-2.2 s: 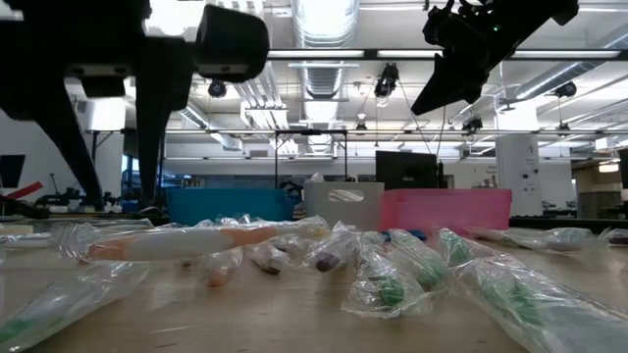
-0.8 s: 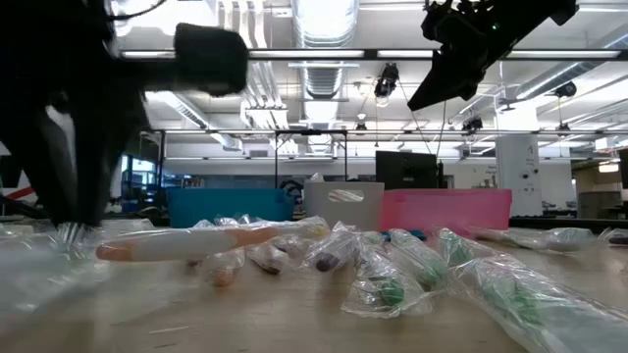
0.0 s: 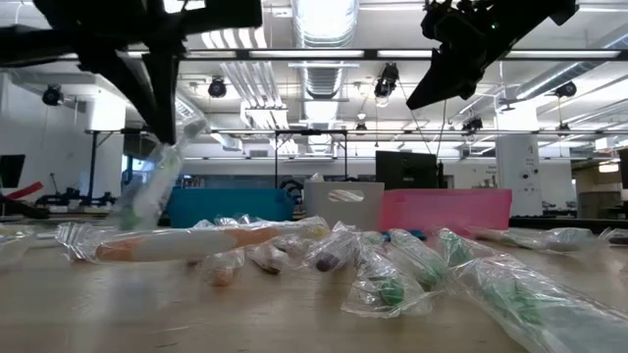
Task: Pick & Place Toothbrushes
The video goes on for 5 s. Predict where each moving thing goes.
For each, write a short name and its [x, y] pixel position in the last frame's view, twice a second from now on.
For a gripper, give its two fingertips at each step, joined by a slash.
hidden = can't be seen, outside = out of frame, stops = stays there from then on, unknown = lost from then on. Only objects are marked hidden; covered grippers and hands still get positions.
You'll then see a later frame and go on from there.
wrapped green toothbrush: [161, 176] [198, 163] [235, 150] [247, 154] [252, 182] hidden hidden hidden hidden hidden hidden
robot's left gripper: [169, 139]/[169, 139] [203, 136]/[203, 136] [232, 125]/[232, 125] [243, 134]/[243, 134] [249, 165]/[249, 165] [246, 186]/[246, 186] [253, 188]/[248, 188] [261, 176]/[253, 178] [248, 160]/[244, 164] [270, 134]/[270, 135] [289, 63]/[290, 63]
robot's right gripper: [408, 107]/[409, 109] [408, 107]/[409, 109] [407, 107]/[408, 108] [408, 111]/[408, 111] [406, 117]/[408, 117] [405, 133]/[407, 132] stops

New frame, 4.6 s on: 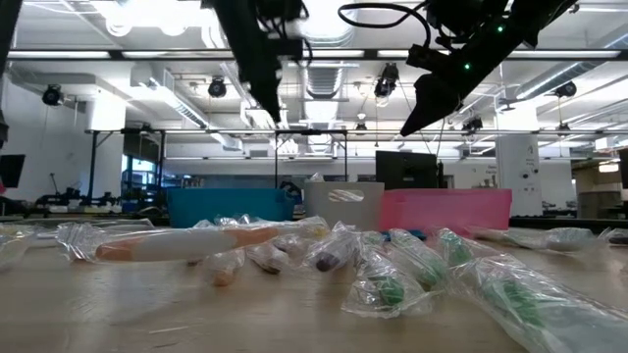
robot's left gripper: [275, 121]/[275, 121] [288, 55]/[289, 54] [270, 38]/[271, 36] [261, 47]/[261, 45] [258, 30]/[257, 27] [230, 14]/[228, 12] [200, 22]/[198, 20] stops
robot's right gripper: [402, 135]/[406, 134] [401, 135]/[406, 134] [401, 134]/[406, 134] [369, 78]/[371, 82] [392, 50]/[392, 50] [449, 63]/[449, 63] [459, 63]/[459, 63] [425, 40]/[424, 40] [369, 92]/[355, 80] [351, 175]/[319, 147] [360, 218]/[326, 192]

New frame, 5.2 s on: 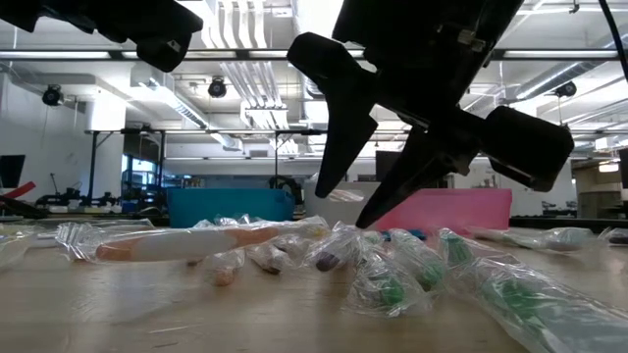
wrapped purple toothbrush: [334, 248] [334, 250] [331, 251] [313, 257] [304, 260] [331, 226] [358, 193] [388, 164] [421, 138] [424, 148] [433, 153]
wrapped green toothbrush: [381, 277] [378, 279] [370, 270] [355, 267] [345, 265] [340, 266] [334, 268] stops
wrapped orange toothbrush: [202, 242] [202, 242] [202, 242] [202, 242] [202, 242] [192, 241] [181, 241] stops
wrapped orange toothbrush: [224, 264] [224, 264] [224, 264] [224, 264] [224, 264] [213, 263] [202, 262] stops
robot's left gripper: [200, 24]/[197, 22] [200, 24]/[198, 21] [199, 24]/[197, 22] [199, 26]/[197, 23] [199, 26]/[197, 24] [199, 26]/[197, 24] [198, 28]/[196, 26] [198, 29]/[195, 27] [198, 28]/[196, 26] [198, 27]/[196, 25] [204, 6]/[202, 4]
robot's right gripper: [360, 218]/[326, 193] [356, 233]/[327, 211] [355, 252]/[339, 240] [346, 265]/[327, 249] [346, 268]/[330, 256] [340, 258]/[338, 256] [370, 204]/[368, 203] [427, 126]/[426, 125] [434, 113]/[434, 113] [431, 124]/[431, 124] [438, 133]/[438, 133]

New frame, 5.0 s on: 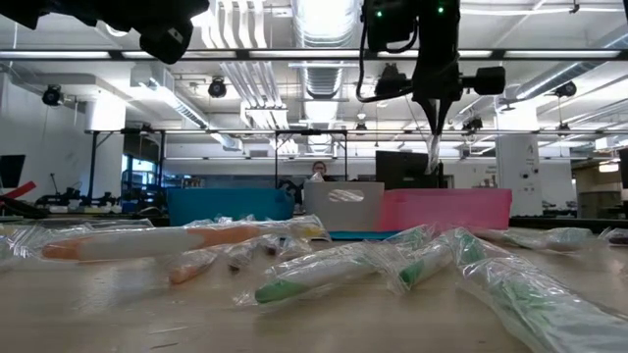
wrapped purple toothbrush: [433, 153] [419, 161] [420, 173] [414, 184] hidden hidden hidden hidden hidden hidden hidden
robot's left gripper: [204, 6]/[202, 4] [205, 7]/[203, 4] [206, 2]/[204, 1] [206, 2]/[204, 1] [206, 2]/[204, 2] [206, 2]/[204, 2] [206, 3]/[204, 2] [206, 3]/[204, 2] [206, 3]/[204, 2] [206, 3]/[204, 2] [222, 30]/[222, 29]
robot's right gripper: [438, 133]/[438, 133] [423, 147]/[423, 147] [419, 164]/[418, 164] [419, 192]/[418, 192] [419, 202]/[417, 203] [422, 202]/[407, 203] [422, 199]/[407, 199] [414, 180]/[408, 179] [401, 147]/[401, 146] [394, 112]/[394, 112] [407, 102]/[407, 102]

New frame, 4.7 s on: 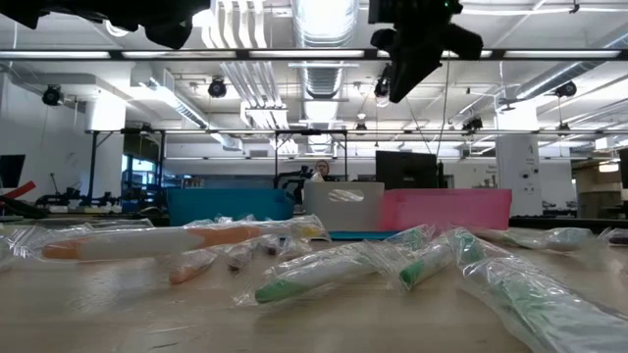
wrapped orange toothbrush: [96, 228] [96, 228] [96, 228] [96, 228] [96, 228] [96, 228] [98, 228] [99, 228] [95, 229] [145, 185] [233, 140]
robot's left gripper: [207, 4]/[205, 2] [221, 50]/[222, 49] [169, 99]/[175, 96] [124, 137]/[133, 136] [99, 174]/[110, 178] [88, 189]/[97, 196] [70, 227]/[80, 233] [68, 236]/[72, 239] [58, 234]/[58, 234] [116, 184]/[116, 184] [218, 133]/[218, 133]
robot's right gripper: [394, 102]/[394, 102] [420, 111]/[420, 111] [441, 129]/[441, 129] [436, 128]/[436, 128] [434, 127]/[434, 127] [432, 127]/[432, 127] [432, 127]/[432, 127] [432, 127]/[432, 127] [432, 127]/[432, 127] [437, 128]/[437, 128] [426, 68]/[425, 68]

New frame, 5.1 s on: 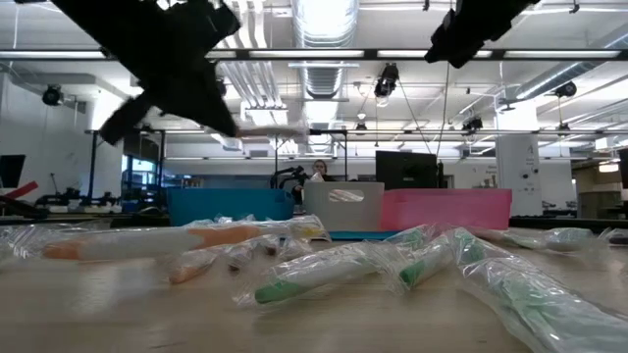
wrapped orange toothbrush: [251, 131] [325, 124] [366, 106] [374, 93] [374, 92] [371, 93] [367, 95] [366, 111] [345, 147] [347, 170] [349, 196]
robot's left gripper: [231, 130]/[231, 130] [302, 111]/[302, 111] [338, 79]/[338, 79] [345, 70]/[345, 70] [345, 70]/[345, 70] [345, 69]/[344, 72] [343, 63]/[340, 84] [324, 74]/[326, 79] [256, 29]/[257, 23] [228, 30]/[228, 20] [229, 29]/[227, 19]
robot's right gripper: [427, 61]/[427, 61] [432, 80]/[432, 80] [417, 75]/[413, 92] [395, 75]/[392, 102] [373, 98]/[374, 121] [372, 112]/[372, 116] [372, 113]/[372, 115] [367, 133]/[367, 133] [352, 163]/[353, 163] [353, 179]/[354, 180] [352, 207]/[354, 207]

